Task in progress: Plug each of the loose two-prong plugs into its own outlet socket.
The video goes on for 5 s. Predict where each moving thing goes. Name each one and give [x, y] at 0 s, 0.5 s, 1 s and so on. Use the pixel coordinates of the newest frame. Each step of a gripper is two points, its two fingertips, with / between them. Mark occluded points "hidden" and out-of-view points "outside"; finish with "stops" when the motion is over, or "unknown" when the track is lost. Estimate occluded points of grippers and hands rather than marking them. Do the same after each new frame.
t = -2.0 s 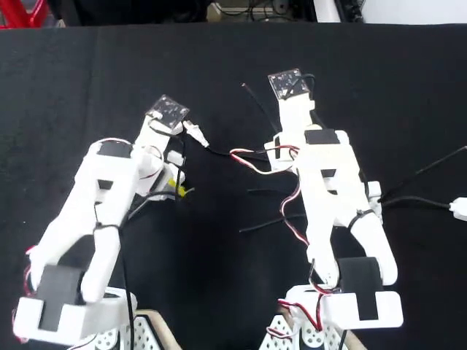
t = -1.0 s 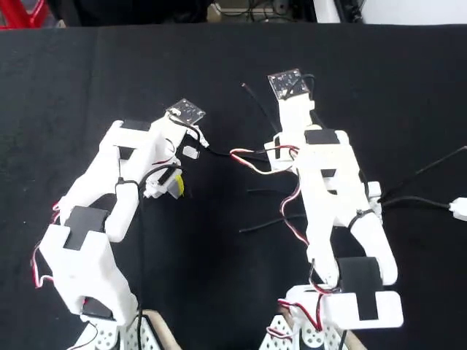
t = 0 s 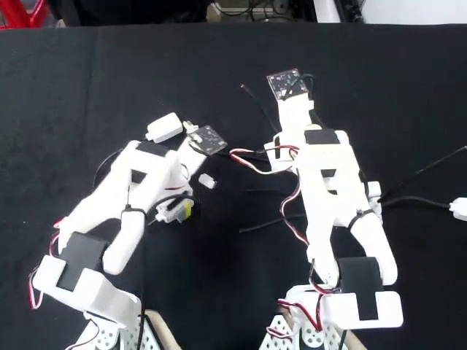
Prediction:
white outlet socket with black cord: [173, 209] [160, 189] [160, 189] [160, 189] [160, 189] [160, 189] [159, 189] [160, 191] [163, 192] [219, 191] [287, 189]
left gripper: [163, 199]/[186, 217] [147, 186]/[170, 200] [116, 191]/[141, 198] [96, 212]/[120, 215] [88, 225]/[110, 227] [84, 227]/[105, 227] stops
right gripper: [285, 162]/[296, 160] [285, 163]/[295, 160] [260, 176]/[269, 171] [225, 190]/[233, 184] [190, 189]/[197, 182] [163, 179]/[171, 171] [161, 181]/[168, 174] [162, 183]/[169, 175] [166, 183]/[173, 176] [223, 181]/[231, 175] [295, 179]/[302, 174]

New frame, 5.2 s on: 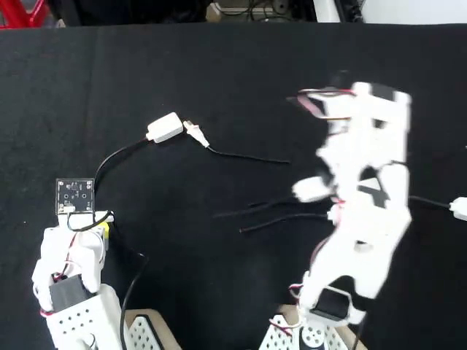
white outlet socket with black cord: [314, 188] [361, 189] hidden [357, 176] stops
white two-prong plug with black cord: [196, 134] [196, 134] [196, 134] [196, 134] hidden hidden hidden hidden hidden hidden [212, 194]
right gripper: [323, 179]/[331, 174] [373, 179]/[381, 174] [341, 128]/[366, 118] [204, 144]/[222, 129] [195, 148]/[210, 134] [191, 149]/[204, 137] [209, 148]/[218, 140] [211, 151]/[220, 145] [209, 161]/[217, 153] [214, 173]/[221, 165] [218, 178]/[229, 164]

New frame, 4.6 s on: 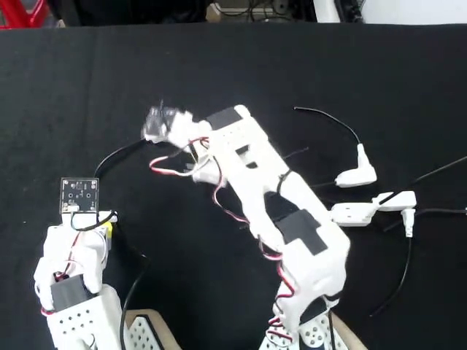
white two-prong plug with black cord: hidden [212, 194] [211, 194] [210, 196] [210, 197] [215, 207] [220, 218] [223, 222] stops
right gripper: [215, 176]/[222, 167] [219, 179]/[231, 163] [220, 182]/[239, 179] [210, 188]/[227, 197] [214, 190]/[226, 198] [219, 194]/[230, 197] [224, 197]/[235, 196] [224, 201]/[236, 197] [221, 204]/[236, 201] [218, 207]/[235, 204] [216, 216]/[231, 213]

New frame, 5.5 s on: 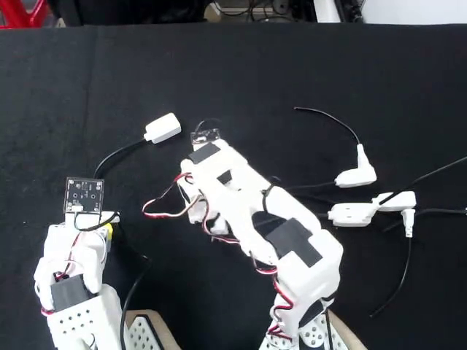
white two-prong plug with black cord: [220, 224] [219, 230] [227, 219] [228, 225] [229, 231] [231, 232] hidden [190, 168] [189, 183] [190, 195] [215, 181]
left gripper: [90, 227]/[110, 229] [90, 227]/[110, 229] [90, 227]/[110, 229] [90, 227]/[110, 229] [90, 227]/[110, 229] [90, 227]/[110, 229] [90, 227]/[110, 229] [118, 221]/[140, 228] [148, 195]/[174, 203] [150, 178]/[179, 183] [123, 171]/[156, 168]
right gripper: [214, 225]/[226, 222] [213, 225]/[224, 222] [220, 217]/[231, 211] [220, 221]/[232, 216] [221, 226]/[232, 221] [222, 227]/[234, 222] [219, 219]/[230, 213] [194, 187]/[207, 181] [179, 184]/[195, 177] [178, 195]/[193, 189] [208, 179]/[219, 170]

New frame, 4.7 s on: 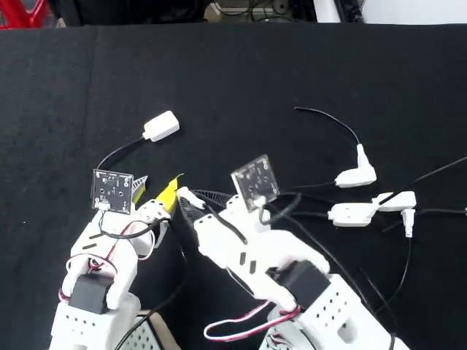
white outlet socket with black cord: [161, 126] [161, 126] [161, 126] [161, 126] [161, 127] [161, 131] [159, 148] hidden hidden [150, 157] [155, 157]
white two-prong plug with black cord: [190, 197] [232, 171] hidden hidden hidden hidden hidden hidden hidden hidden hidden
left gripper: [147, 176]/[177, 179] [108, 167]/[142, 160] [110, 156]/[141, 157] [123, 137]/[148, 147] [133, 131]/[149, 142] [141, 132]/[151, 142] [143, 154]/[152, 163] [141, 208]/[149, 216] [136, 216]/[146, 222] [135, 169]/[148, 175] [142, 155]/[164, 164]
right gripper: [179, 195]/[192, 190] [227, 168]/[238, 157] [254, 171]/[264, 166] [264, 171]/[275, 169] stops

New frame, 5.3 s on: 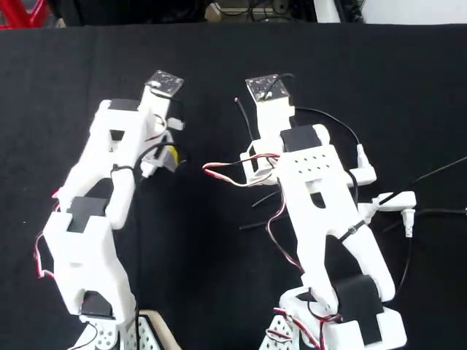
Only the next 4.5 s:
white outlet socket with black cord: [158, 156] [171, 182] hidden [185, 240] [179, 219] [182, 211] [192, 221] stops
left gripper: [147, 153]/[176, 164] [162, 174]/[180, 187] [174, 201]/[189, 211] [179, 227]/[198, 240] [155, 201]/[179, 210] [140, 183]/[168, 190] [132, 197]/[159, 204] [103, 203]/[131, 205] [92, 201]/[119, 202] [92, 201]/[119, 202]
right gripper: [264, 174]/[275, 172] [264, 174]/[275, 172] [265, 177]/[276, 174] [265, 178]/[276, 175] [265, 178]/[276, 175] [265, 178]/[276, 175] [251, 188]/[261, 184] [215, 207]/[224, 201] [192, 215]/[201, 208] [193, 213]/[201, 207]

